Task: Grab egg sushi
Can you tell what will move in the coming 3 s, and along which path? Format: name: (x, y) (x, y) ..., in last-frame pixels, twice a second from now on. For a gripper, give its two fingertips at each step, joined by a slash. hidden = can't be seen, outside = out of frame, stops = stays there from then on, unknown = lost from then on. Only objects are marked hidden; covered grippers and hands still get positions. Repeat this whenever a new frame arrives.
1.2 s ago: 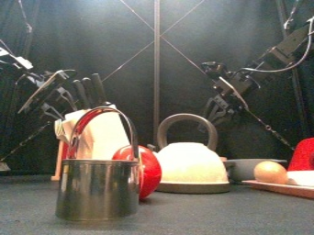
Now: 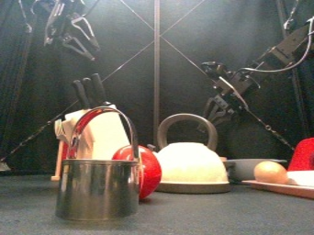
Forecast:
left gripper: (93, 60)/(99, 50) (78, 48)/(83, 43) outside outside outside outside outside

